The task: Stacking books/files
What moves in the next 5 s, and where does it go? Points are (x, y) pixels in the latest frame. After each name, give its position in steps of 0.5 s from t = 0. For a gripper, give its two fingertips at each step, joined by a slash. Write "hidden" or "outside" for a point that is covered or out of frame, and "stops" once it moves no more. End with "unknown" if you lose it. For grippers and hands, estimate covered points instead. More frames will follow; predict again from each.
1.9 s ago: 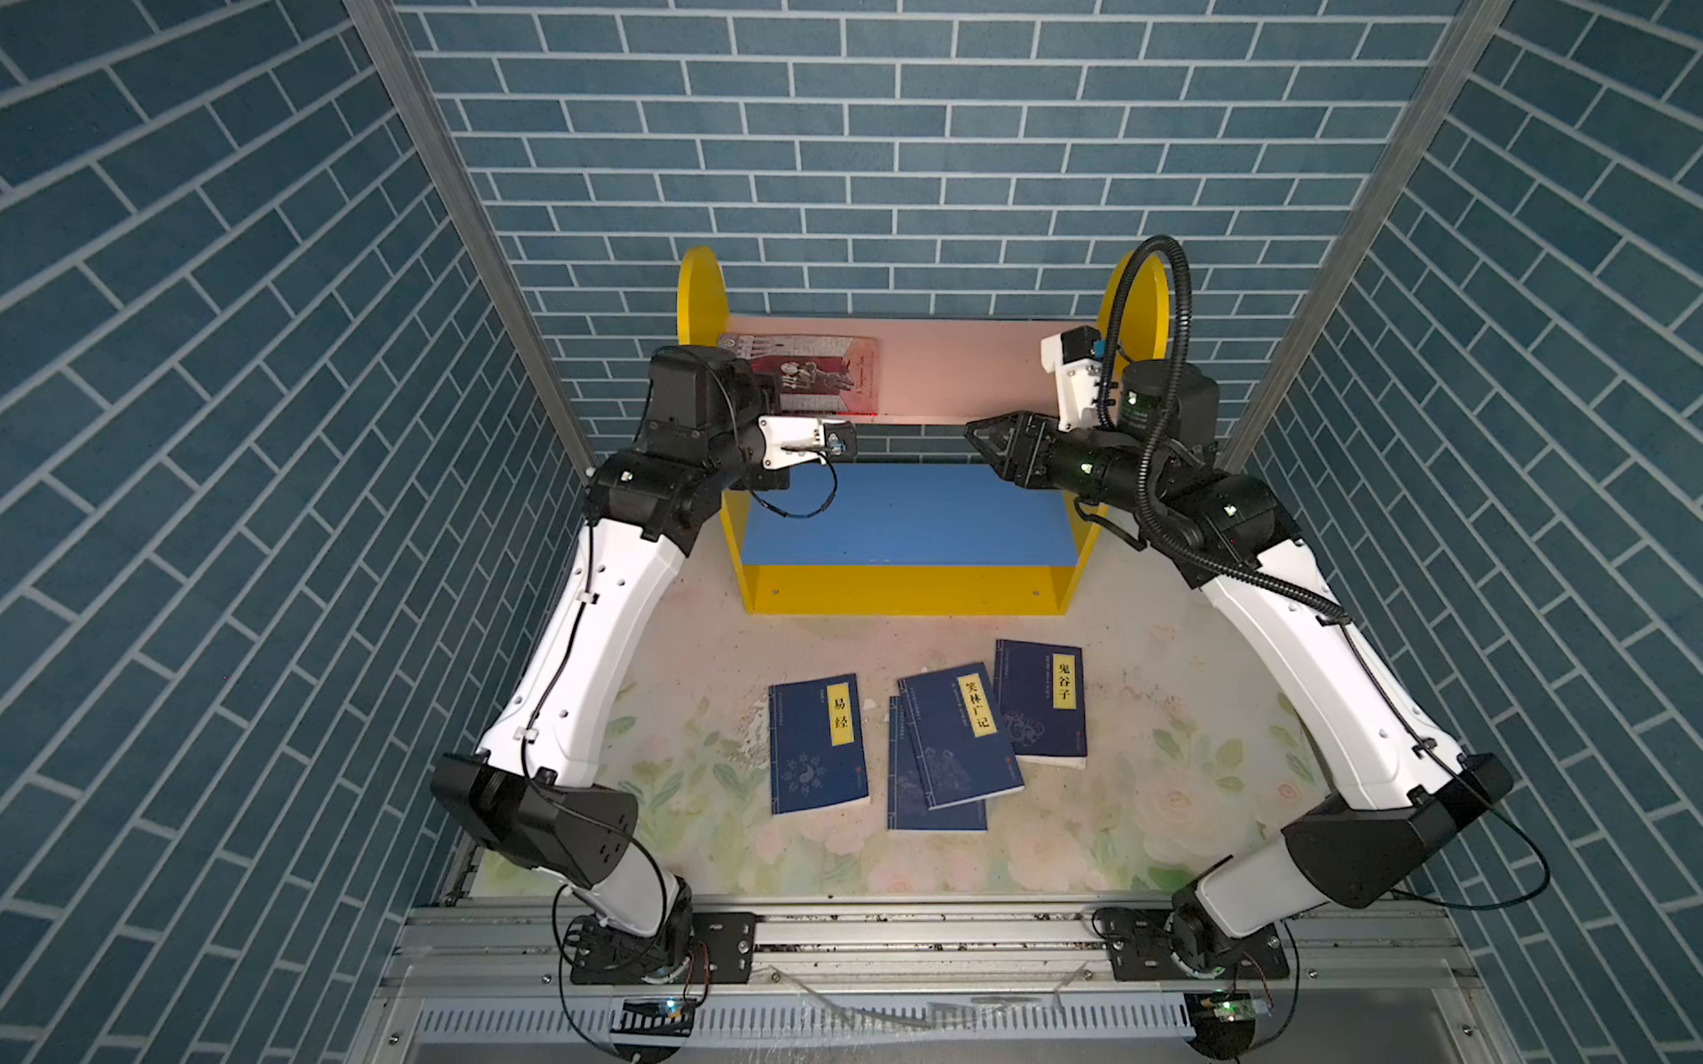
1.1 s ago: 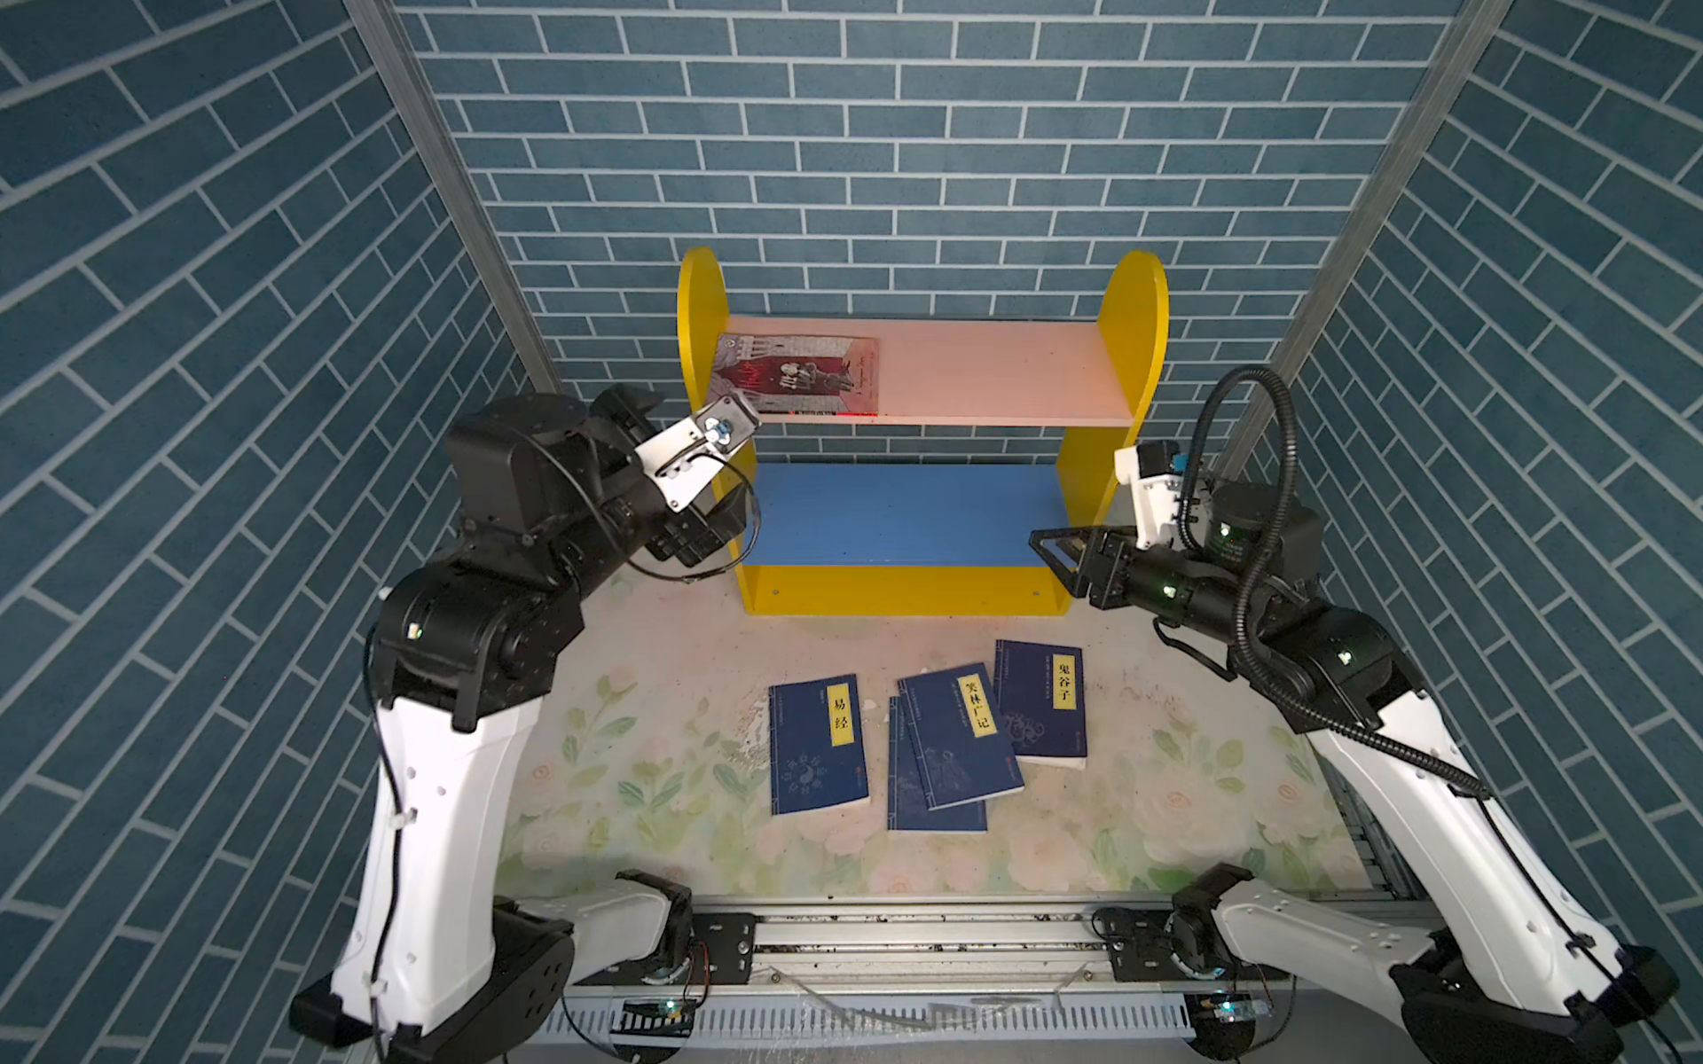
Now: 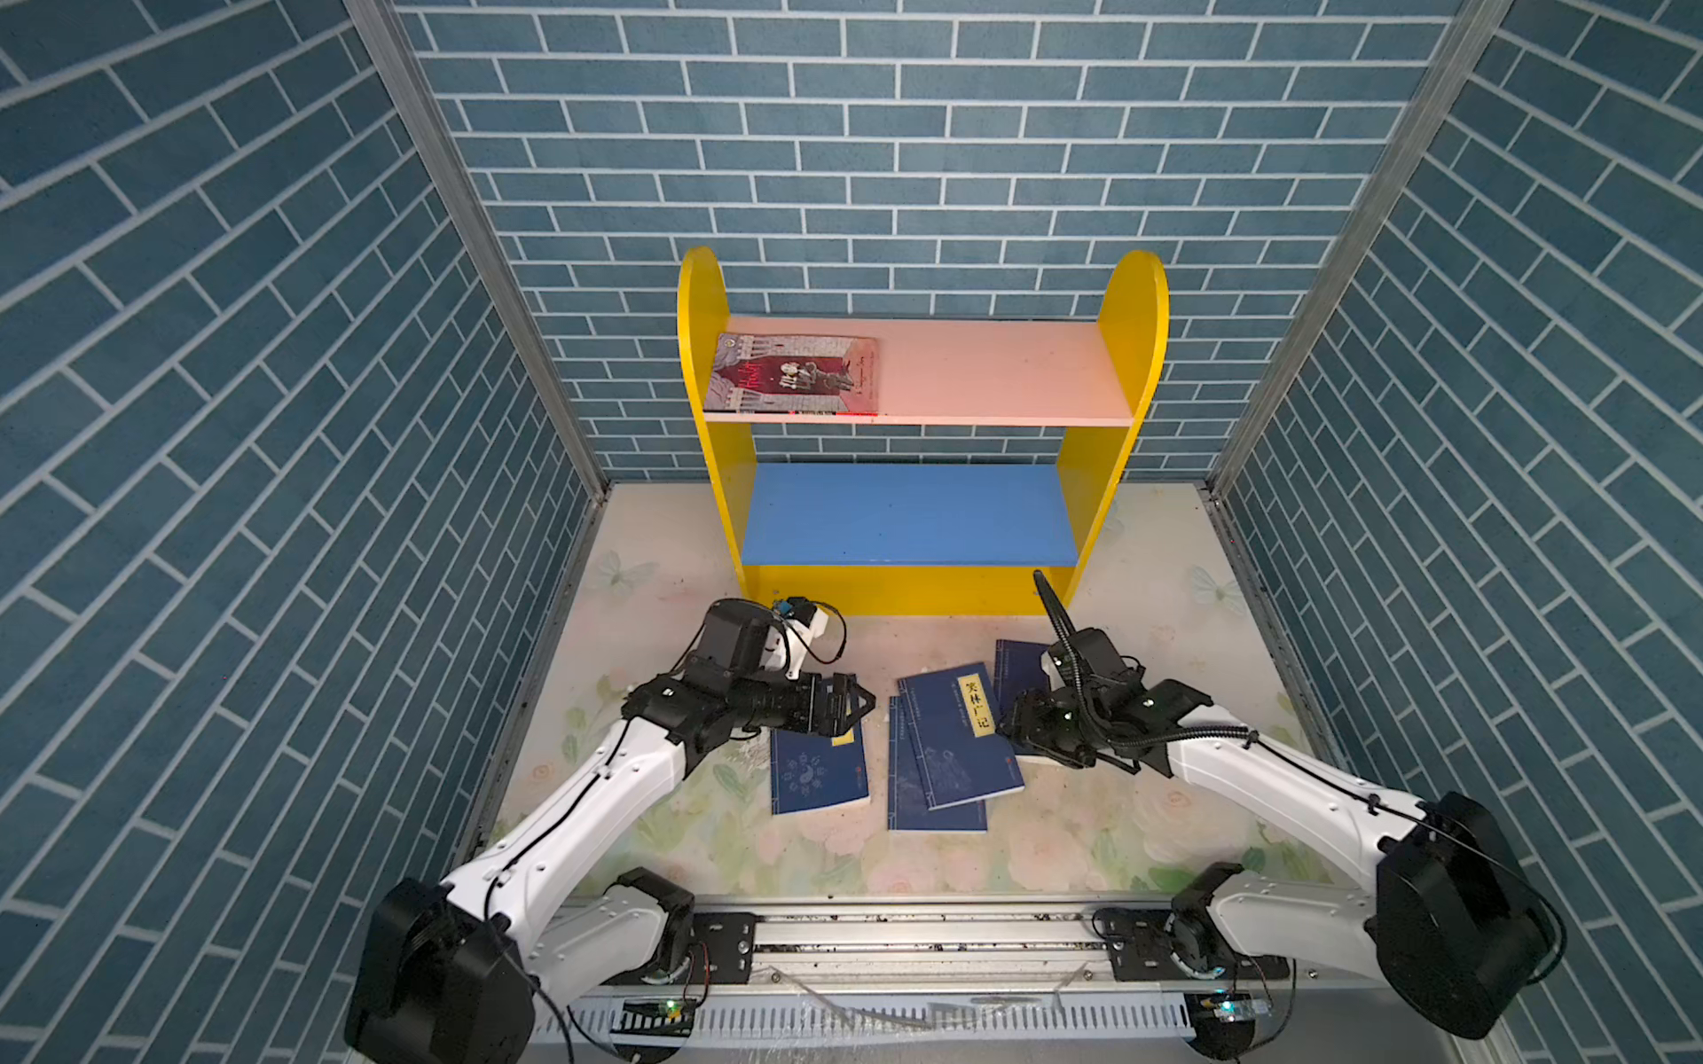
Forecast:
dark blue book with yellow label: (961, 734) (961, 734) (961, 734) (957, 740) (952, 746) (952, 750) (958, 747) (956, 727) (937, 697) (919, 675) (881, 633)
robot's left gripper: (823, 696)/(874, 702) (881, 737)/(928, 743) (912, 747)/(957, 747) (910, 746)/(956, 747) (904, 748)/(951, 750) (911, 752)/(955, 752) (904, 749)/(949, 751) (883, 712)/(925, 713) (881, 695)/(914, 689) (896, 678)/(898, 677) (855, 636)/(858, 634)
robot's right gripper: (999, 728)/(1032, 742) (992, 717)/(1023, 732) (975, 722)/(1001, 735) (978, 747)/(1001, 759) (988, 761)/(1013, 775) (974, 758)/(993, 772) (987, 758)/(991, 761) (987, 745)/(990, 747) (968, 697)/(970, 699) (947, 683)/(949, 685) (951, 633)/(967, 649)

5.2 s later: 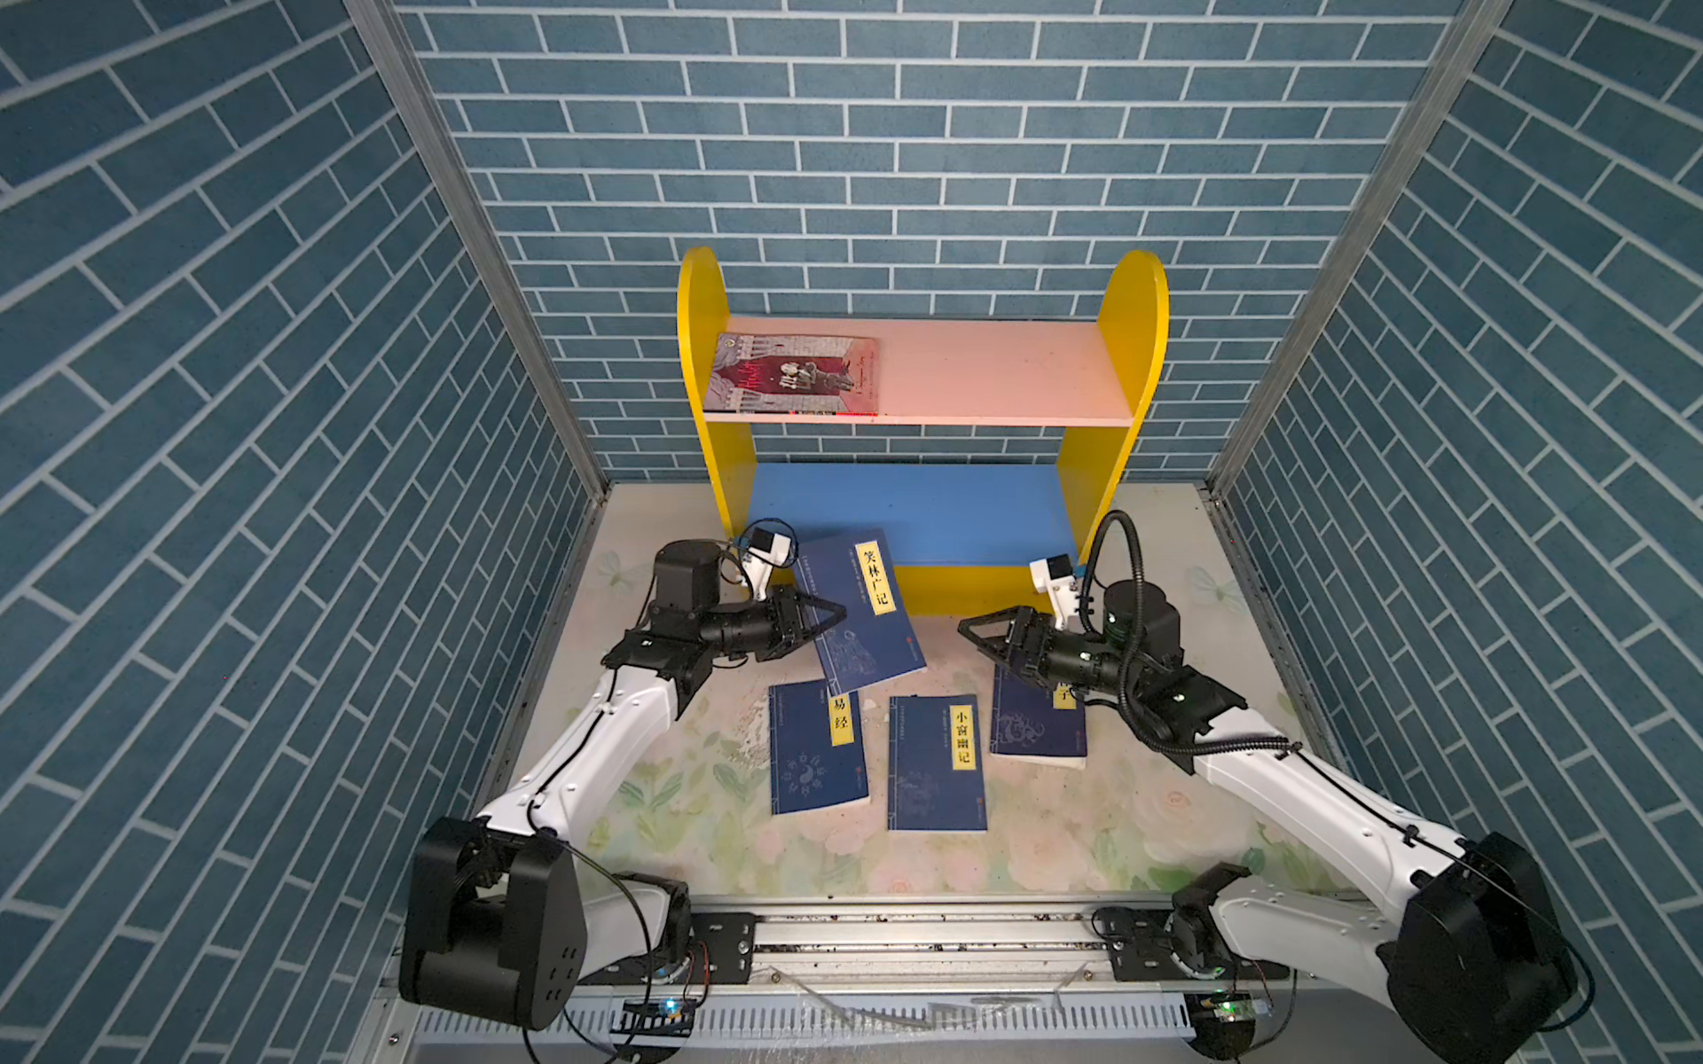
dark blue book with yellow label: (860, 609) (846, 578) (837, 559) (833, 558) (832, 551) (836, 537) stops
robot's left gripper: (842, 614)/(845, 612) (828, 582)/(831, 578) (825, 571)/(826, 567) (826, 575)/(827, 570) (816, 593)/(825, 560) (823, 593)/(830, 560) (831, 571)/(835, 547) stops
robot's right gripper: (961, 626)/(978, 644) (903, 632)/(919, 650) (866, 599)/(879, 617) (852, 592)/(857, 603) (858, 583)/(859, 585) (856, 559)/(857, 561) (861, 548)/(862, 551) (852, 548)/(856, 560) (917, 538)/(922, 554) (927, 566)/(935, 581) (888, 579)/(899, 595)

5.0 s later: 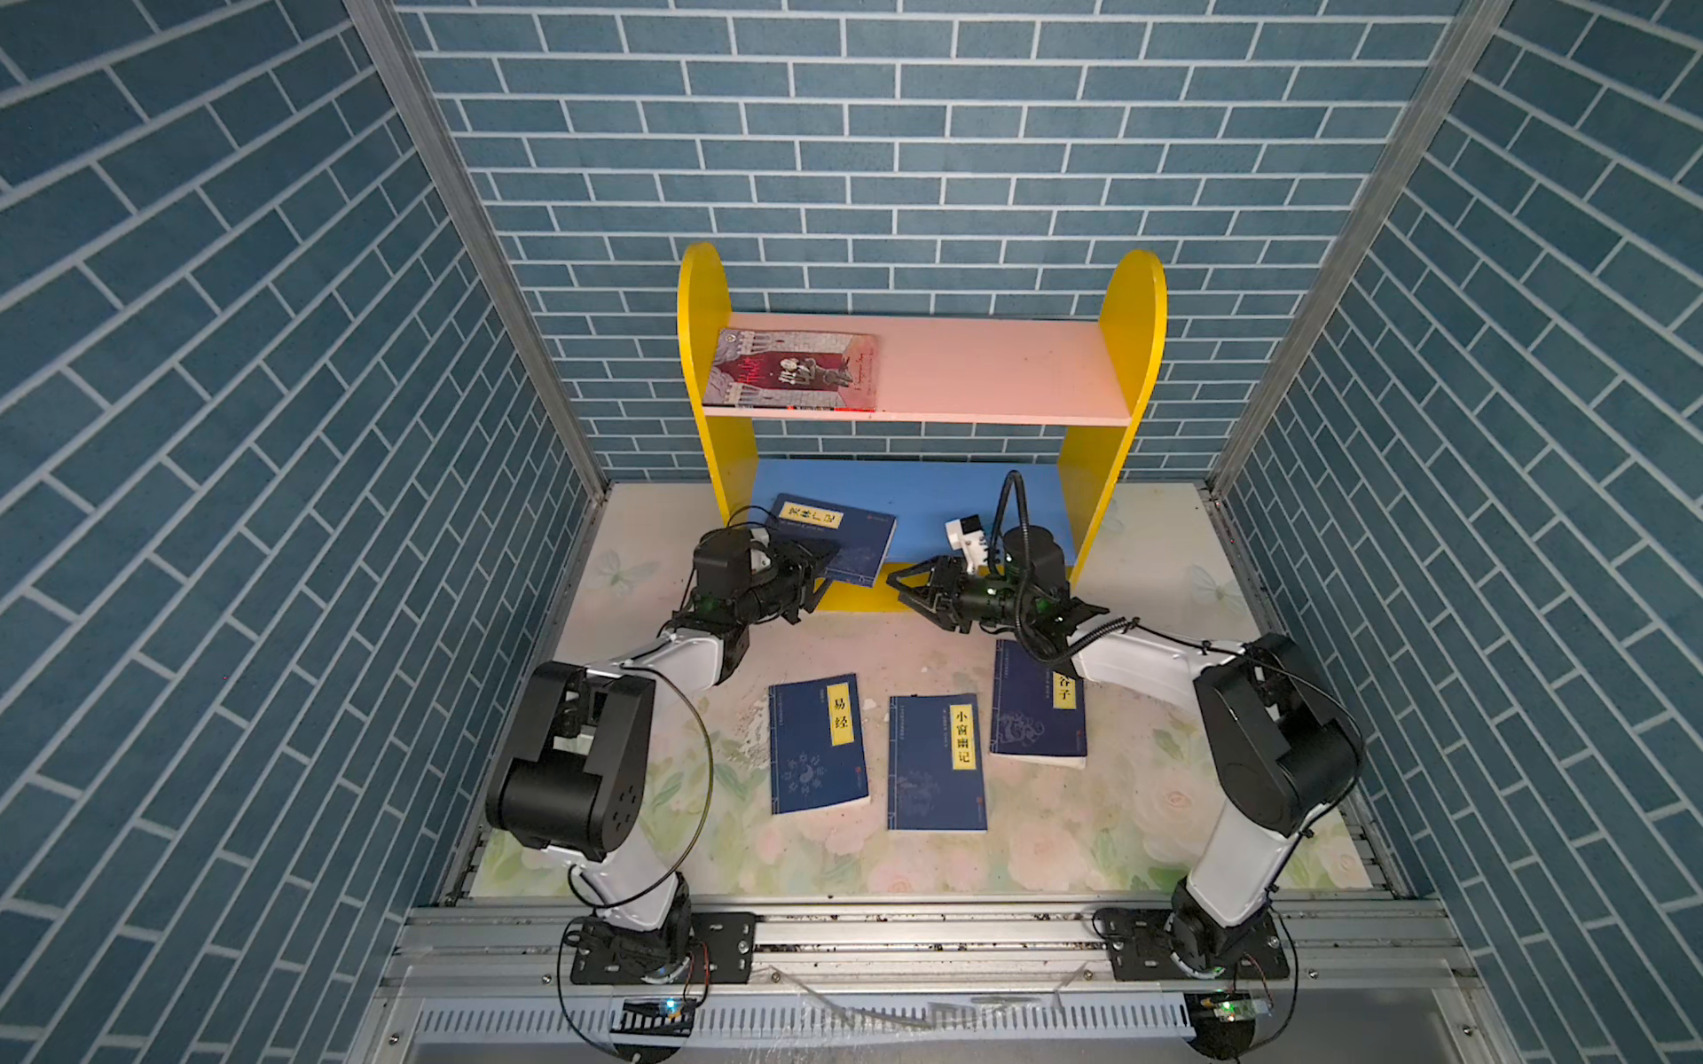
robot's left gripper: (836, 570)/(840, 546) (837, 571)/(841, 545) (841, 571)/(845, 542) (819, 591)/(827, 549) (758, 593)/(766, 549) (717, 573)/(716, 527) stops
robot's right gripper: (888, 579)/(899, 595) (869, 571)/(878, 585) (863, 572)/(866, 576) (857, 554)/(859, 557) (859, 552)/(860, 555) (861, 552)/(863, 555) (857, 543)/(862, 552) (862, 550)/(874, 567) (873, 548)/(888, 561) (864, 531)/(879, 543) (859, 521)/(875, 533)

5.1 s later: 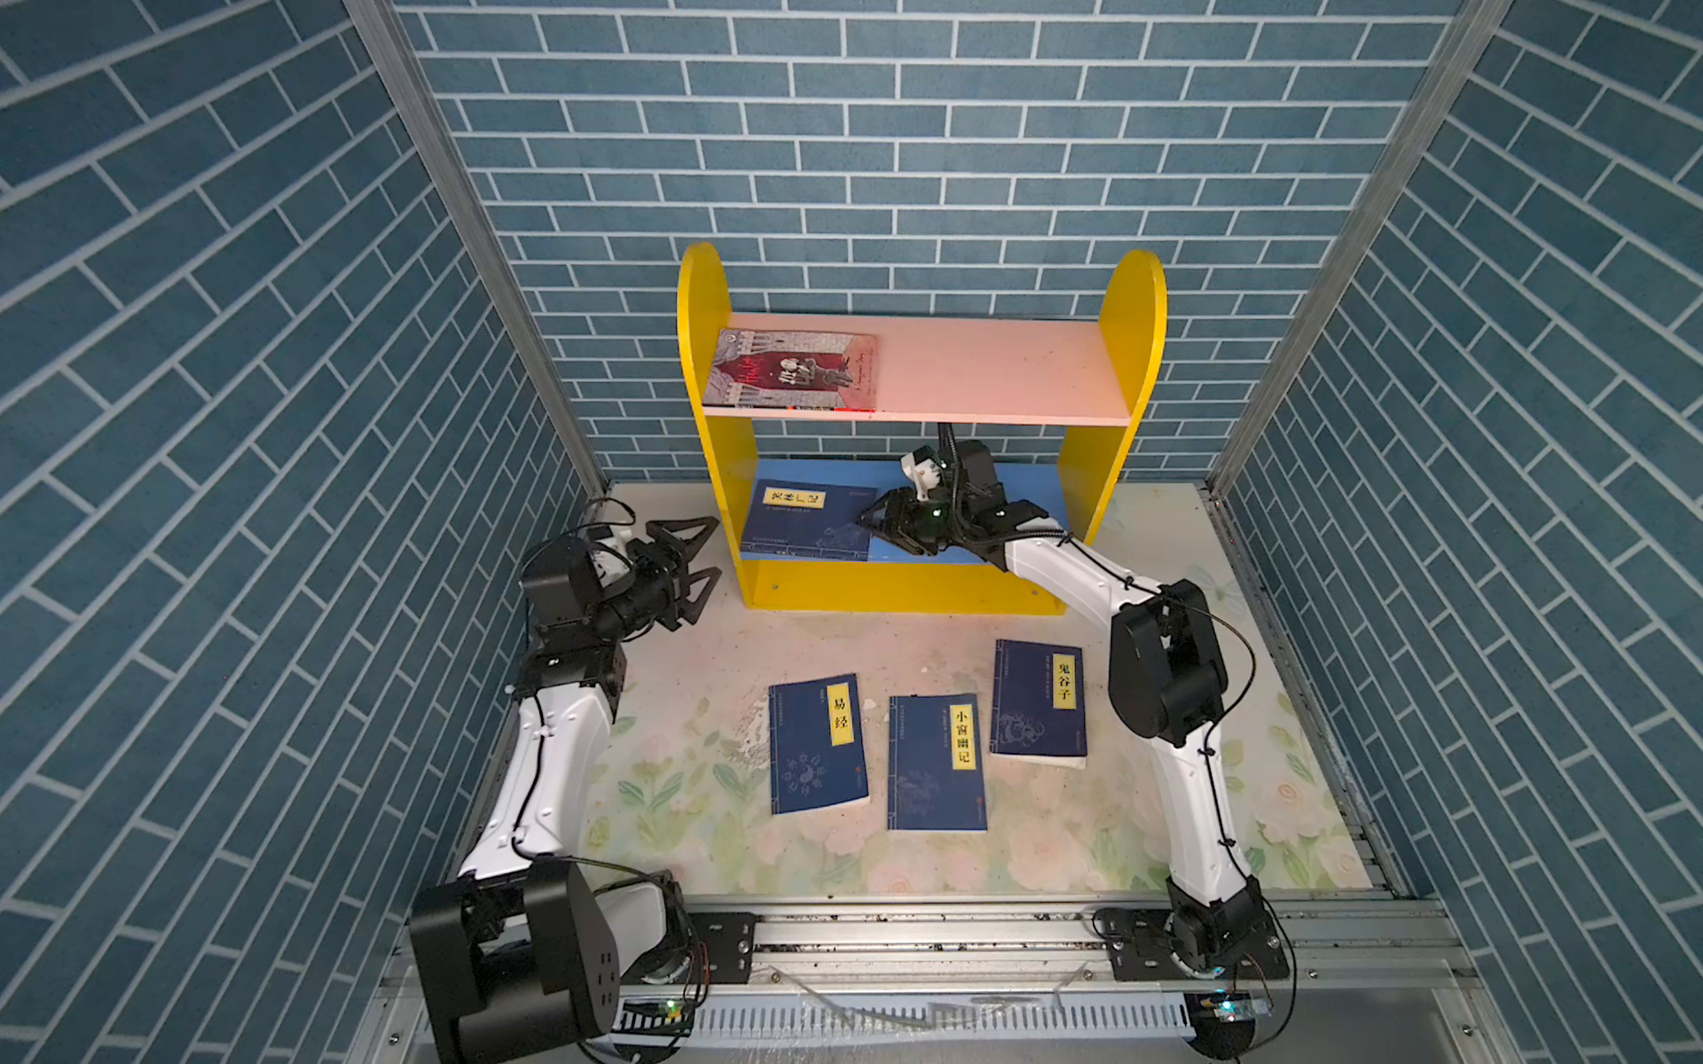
robot's left gripper: (718, 567)/(715, 521) (718, 567)/(715, 521) (710, 584)/(721, 533) (701, 676)/(735, 624) (764, 712)/(804, 670) (807, 724)/(857, 705) (750, 763)/(805, 730) (754, 776)/(807, 740) (763, 774)/(812, 740) (786, 762)/(825, 729) (788, 754)/(818, 718)
robot's right gripper: (856, 519)/(873, 530) (851, 513)/(867, 523) (864, 514)/(885, 527) (910, 531)/(933, 546) (967, 629)/(992, 644) (960, 723)/(990, 739) (881, 721)/(913, 731) (856, 723)/(889, 731) (846, 730)/(879, 738) stops

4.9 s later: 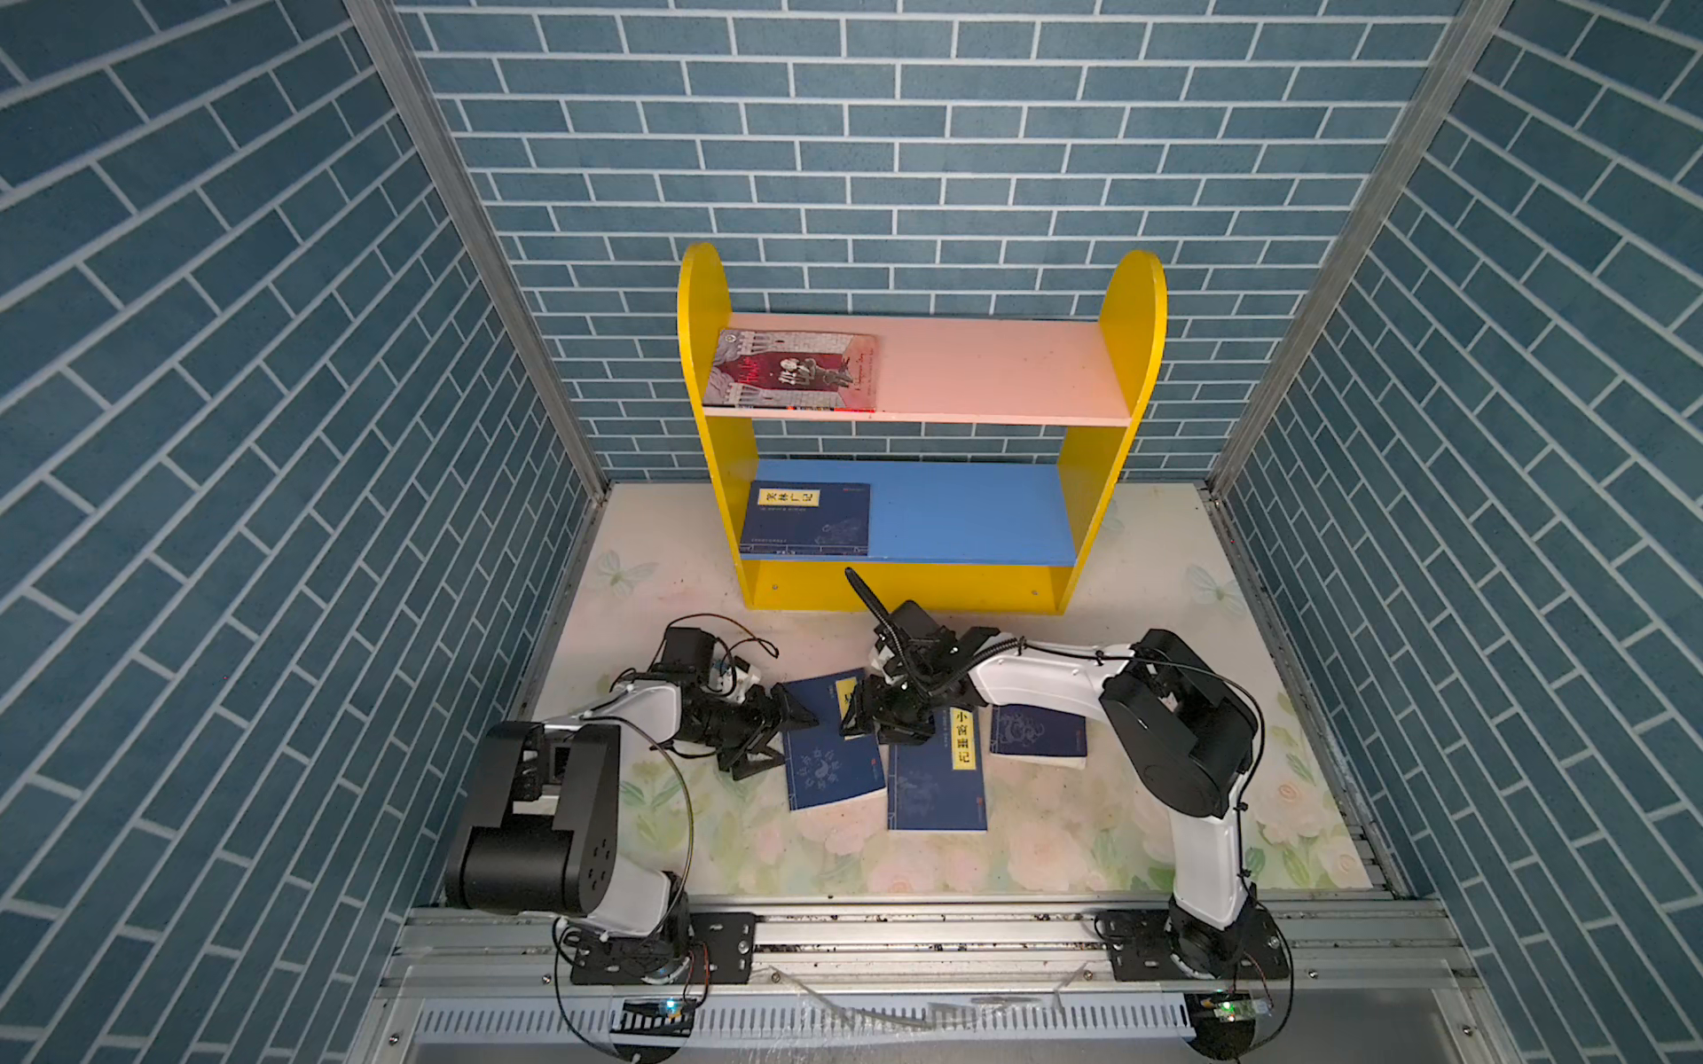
dark blue book with yellow label: (830, 737) (813, 737) (788, 737) (788, 737) (788, 737) (794, 736) (808, 734) stops
robot's left gripper: (788, 757)/(819, 722) (789, 744)/(818, 711) (791, 734)/(820, 704) (731, 702)/(778, 677) (725, 753)/(774, 722) (752, 745)/(793, 712) (767, 743)/(801, 707) (780, 741)/(807, 705) (783, 742)/(808, 704) (757, 755)/(796, 721) (764, 757)/(805, 724)

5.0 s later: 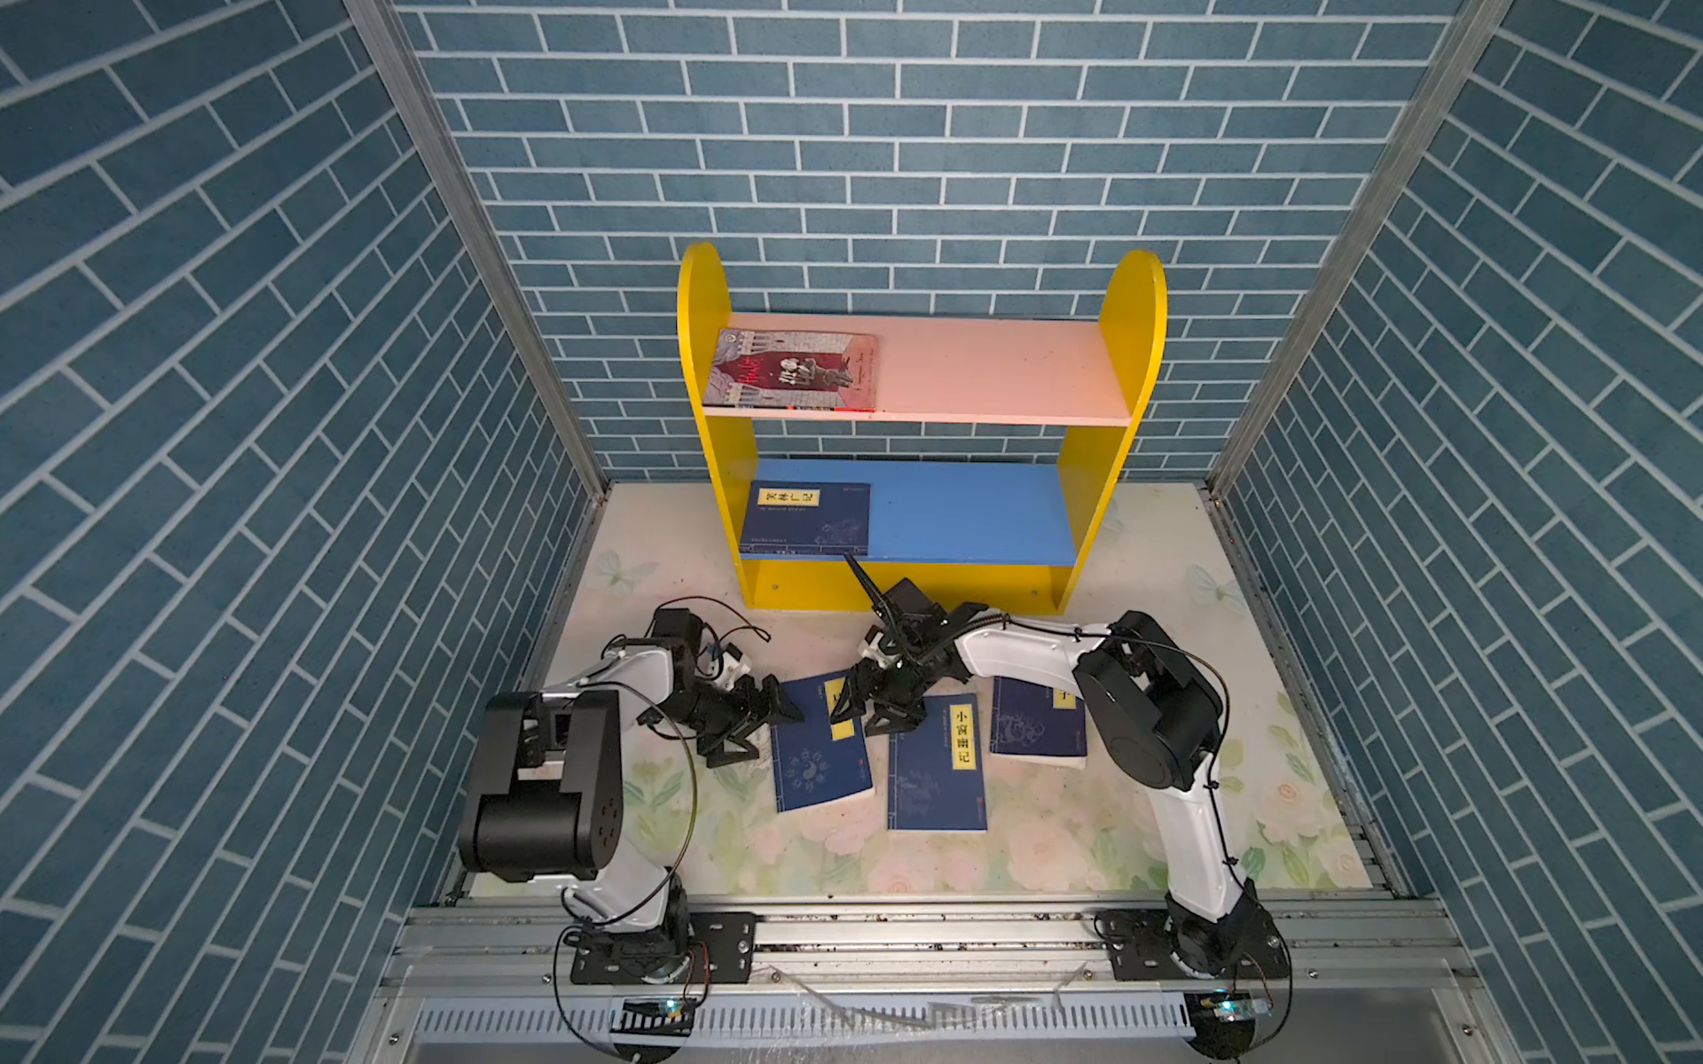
dark blue book with yellow label: (820, 739) (827, 734) (805, 738) (809, 729) (804, 700) (806, 649) (807, 595) (812, 572) stops
robot's left gripper: (764, 757)/(805, 724) (788, 757)/(822, 720) (786, 751)/(817, 719) (789, 733)/(799, 722) (784, 697)/(786, 694) (784, 647)/(786, 644) (789, 599)/(791, 596) (791, 577)/(792, 573) (796, 584)/(797, 580) (796, 596)/(798, 585) (799, 615)/(802, 597)
robot's right gripper: (834, 725)/(866, 736) (836, 722)/(868, 735) (825, 731)/(852, 743) (825, 730)/(853, 742) (868, 696)/(900, 711) (848, 703)/(882, 721) (831, 683)/(859, 701) (808, 651)/(831, 670) (802, 631)/(817, 645) (815, 622)/(817, 624) (824, 612)/(826, 614)

